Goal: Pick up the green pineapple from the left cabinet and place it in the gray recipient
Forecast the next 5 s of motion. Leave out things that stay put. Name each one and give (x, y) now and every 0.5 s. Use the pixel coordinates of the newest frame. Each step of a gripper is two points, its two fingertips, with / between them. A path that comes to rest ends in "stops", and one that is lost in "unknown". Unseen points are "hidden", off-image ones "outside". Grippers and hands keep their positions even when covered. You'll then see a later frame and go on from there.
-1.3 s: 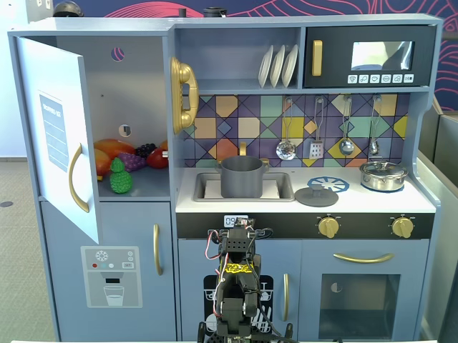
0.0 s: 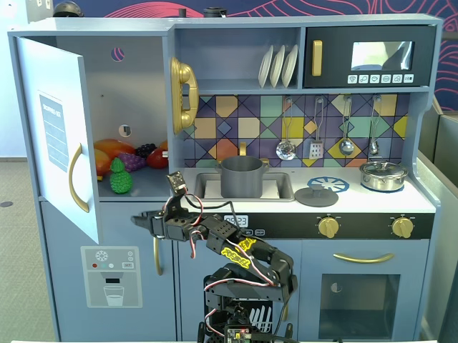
green toy pineapple: (120, 177) (120, 177) (120, 177) (120, 177) (120, 177) (119, 177) (116, 177) (131, 164) (173, 142) (218, 125) (234, 136)
black robot gripper: (131, 219)/(133, 217) (123, 191)/(138, 186) (116, 193)/(145, 179) (110, 192)/(140, 178) (103, 188)/(134, 176) (99, 185)/(128, 175) (98, 184)/(120, 176) (117, 175)/(134, 168) (163, 154)/(178, 149) (209, 135)/(225, 133) (225, 141)/(242, 141)

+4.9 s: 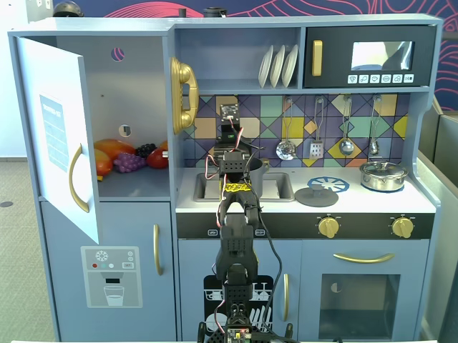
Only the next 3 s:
black robot gripper: (220, 139)/(237, 139) (229, 143)/(252, 144) (230, 146)/(247, 146) (233, 183)/(240, 183) (238, 219)/(242, 219) (240, 234)/(244, 234) (240, 234)/(244, 234)

